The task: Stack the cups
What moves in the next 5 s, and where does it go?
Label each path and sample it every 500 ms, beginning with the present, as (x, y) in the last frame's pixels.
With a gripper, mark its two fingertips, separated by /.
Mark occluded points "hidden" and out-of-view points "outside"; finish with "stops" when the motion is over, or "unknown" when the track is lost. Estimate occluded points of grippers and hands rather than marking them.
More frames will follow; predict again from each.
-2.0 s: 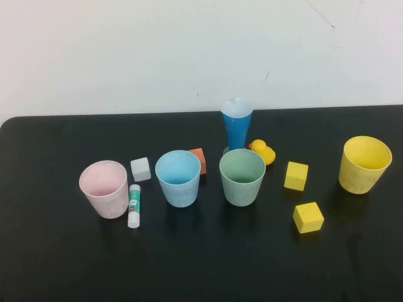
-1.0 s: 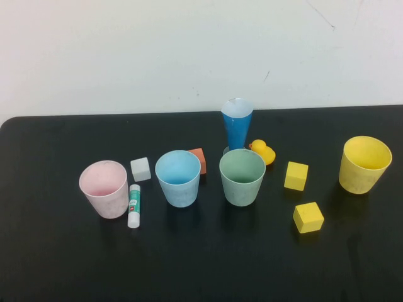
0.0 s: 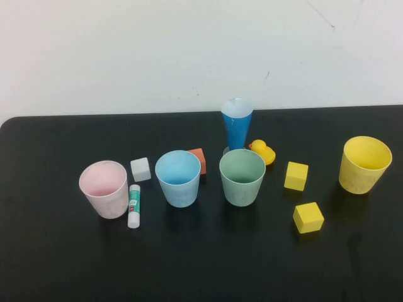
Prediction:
pink cup: (105, 189) (105, 189) (105, 189) (105, 189) (105, 189) (106, 191) (138, 153) (163, 140) (170, 160) (175, 175) (176, 175)
white and green glue stick: (134, 206) (134, 206) (134, 206) (134, 206) (135, 206) (137, 206) (143, 205) (147, 205) stops
robot's left gripper: outside outside outside (66, 185)/(70, 185) (70, 180)/(98, 179) (83, 194)/(99, 194) (101, 130)/(102, 130) (158, 136)/(159, 136) (148, 107)/(161, 110) outside outside
robot's right gripper: outside outside outside outside outside outside outside outside outside outside (384, 148)/(402, 132)

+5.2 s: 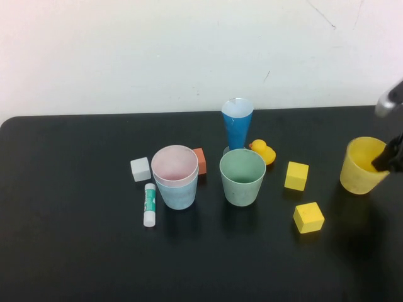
green cup: (242, 177) (242, 177) (243, 177) (248, 178) (236, 168) (186, 124) (186, 150) (175, 167) (171, 169) stops
yellow cup: (366, 165) (348, 156) (264, 139) (254, 164) (238, 160) (191, 120) (189, 146) (175, 160) (171, 161) stops
robot's left gripper: outside outside (10, 232)/(10, 232) (11, 228)/(11, 228) (13, 230)/(14, 230) (14, 230)/(14, 230) (15, 229)/(15, 229) (12, 229)/(13, 229) outside outside outside
robot's right gripper: (376, 167)/(392, 153) (353, 151)/(354, 151) (258, 123)/(259, 122) (255, 150)/(258, 140) (246, 172)/(251, 160) (193, 109)/(195, 106) (182, 148)/(183, 144) (175, 148)/(180, 128) (274, 34)/(274, 32) outside (402, 254)/(402, 254)

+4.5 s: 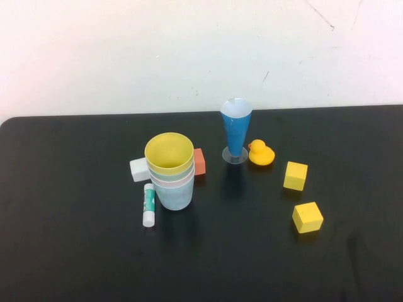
robot's right gripper: outside (402, 254)/(402, 254) outside stops

